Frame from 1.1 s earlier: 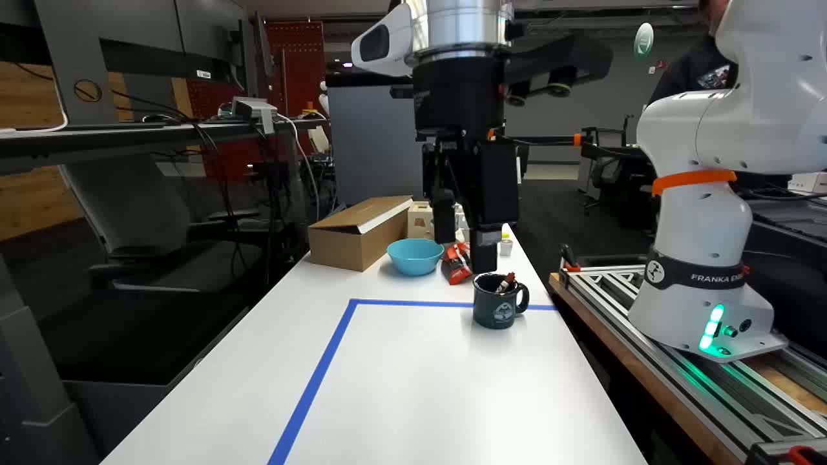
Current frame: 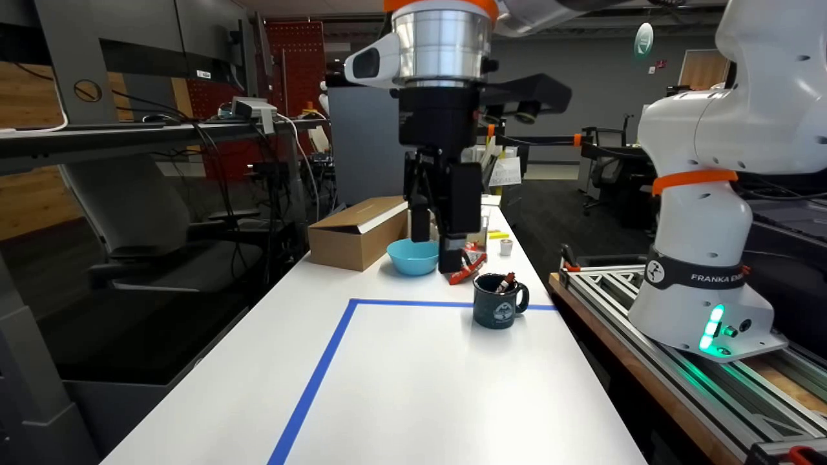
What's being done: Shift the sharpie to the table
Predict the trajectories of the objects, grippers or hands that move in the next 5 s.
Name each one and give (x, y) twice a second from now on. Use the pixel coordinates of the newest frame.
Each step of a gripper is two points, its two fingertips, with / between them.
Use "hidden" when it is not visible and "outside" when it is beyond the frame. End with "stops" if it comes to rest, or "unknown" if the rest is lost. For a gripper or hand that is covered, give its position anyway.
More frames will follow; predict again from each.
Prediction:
gripper: (419, 241)/(447, 269) (402, 212)/(421, 236) (428, 205)/(444, 228) (453, 228)/(468, 250) (469, 245)/(485, 265) (467, 255)/(482, 277) (469, 267)/(484, 289) (478, 268)/(496, 286) (484, 262)/(502, 279) (496, 271)/(506, 280) (497, 276)/(507, 284)

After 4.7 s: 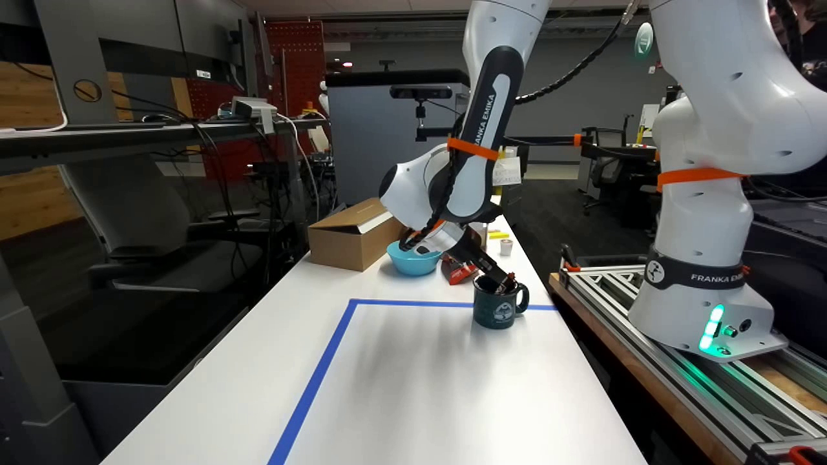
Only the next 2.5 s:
red-capped sharpie marker: (496, 293) (496, 293) (496, 293) (496, 293) (496, 285) (501, 266)
gripper: (498, 273)/(508, 282) (496, 278)/(506, 286) (497, 282)/(505, 288) (500, 285)/(505, 288) (501, 277)/(505, 280) (509, 257)/(514, 260)

